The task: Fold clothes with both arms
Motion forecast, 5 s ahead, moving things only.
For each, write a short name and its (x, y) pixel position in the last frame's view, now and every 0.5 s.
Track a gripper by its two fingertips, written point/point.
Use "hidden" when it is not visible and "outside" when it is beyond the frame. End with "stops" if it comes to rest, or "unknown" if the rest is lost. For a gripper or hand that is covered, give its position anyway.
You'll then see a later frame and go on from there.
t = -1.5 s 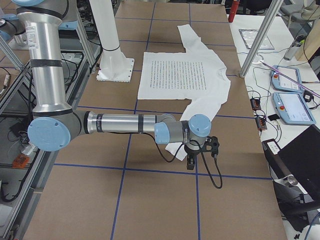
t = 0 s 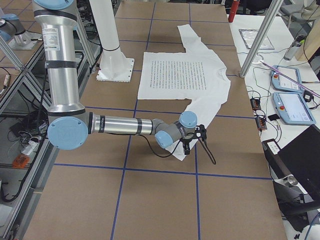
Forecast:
robot's right gripper: (183, 138)/(186, 152) (181, 142)/(182, 155) (179, 146)/(180, 160) (178, 148)/(180, 161) (178, 150)/(179, 161) (179, 152)/(179, 159) (181, 154)/(181, 154) (184, 149)/(184, 149) (193, 130)/(193, 130) (204, 102)/(204, 102) (207, 74)/(207, 74)

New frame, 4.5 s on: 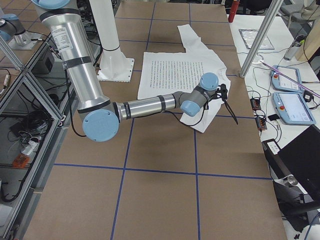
robot's left gripper: outside outside outside outside outside outside outside outside outside outside/(190, 0) (187, 9)/(187, 12)
robot's right gripper: (204, 103)/(204, 103) (207, 75)/(207, 75) (202, 53)/(202, 53) (194, 47)/(194, 47) (189, 45)/(189, 45) (188, 44)/(188, 44) (187, 48)/(187, 48) (189, 49)/(190, 49) (187, 46)/(190, 51) (187, 44)/(190, 52) (192, 57)/(194, 65)

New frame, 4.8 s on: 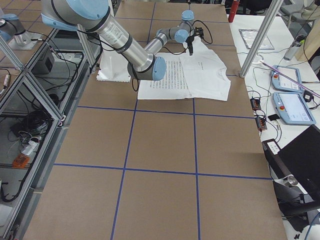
robot's left gripper: (190, 1)/(189, 4) (185, 14)/(186, 17) (185, 17)/(186, 22) (185, 21)/(186, 25) (184, 21)/(185, 26) (183, 23)/(184, 27) (183, 23)/(184, 27) stops
robot's right gripper: (189, 47)/(191, 55) (195, 68)/(198, 77) (198, 86)/(202, 96) (198, 91)/(202, 101) stops

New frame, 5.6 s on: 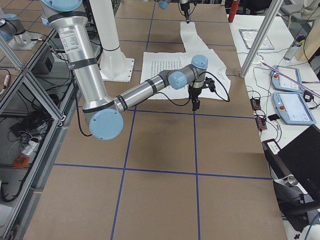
robot's left gripper: (188, 23)/(188, 23) (193, 25)/(193, 25) (193, 25)/(193, 25) (189, 31)/(189, 31) (192, 46)/(192, 46) (190, 64)/(190, 64) (182, 72)/(182, 72) (180, 74)/(180, 74) (176, 76)/(176, 76) (170, 76)/(172, 77) (171, 68)/(173, 69)
robot's right gripper: (190, 99)/(194, 110) (181, 110)/(185, 121) (176, 115)/(180, 127) (175, 116)/(179, 129) (176, 116)/(179, 129) (176, 116)/(179, 129) (176, 115)/(179, 128) (176, 114)/(179, 127) (178, 111)/(181, 123) (178, 109)/(182, 122) (179, 106)/(182, 118)

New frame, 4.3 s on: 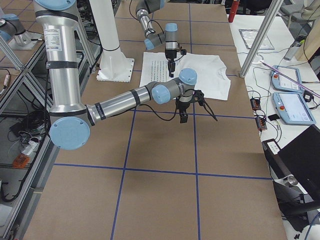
robot's left gripper: (171, 77)/(172, 78) (170, 71)/(172, 72) (170, 56)/(171, 57) (166, 41)/(167, 43) (164, 37)/(165, 40) (163, 35)/(164, 39) stops
robot's right gripper: (178, 109)/(182, 122) (179, 108)/(182, 120) (177, 100)/(179, 112) (167, 93)/(168, 105) (155, 88)/(155, 99) (144, 88)/(143, 97) (143, 92)/(142, 101) (142, 94)/(142, 102) stops

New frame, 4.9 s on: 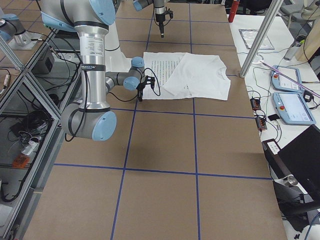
robot's left gripper: (162, 34)/(162, 38) (162, 34)/(162, 38) (162, 34)/(162, 38) (161, 34)/(162, 38) (161, 34)/(161, 38) (152, 39)/(153, 44) (143, 46)/(145, 51) (144, 48)/(145, 53) (145, 50)/(146, 54) (145, 51)/(146, 55) (145, 52)/(146, 55)
robot's right gripper: (141, 96)/(141, 101) (141, 96)/(141, 101) (139, 96)/(139, 101) (139, 96)/(139, 99) (140, 95)/(140, 96) (141, 93)/(141, 93) (142, 92)/(142, 93) (143, 90)/(143, 91) stops

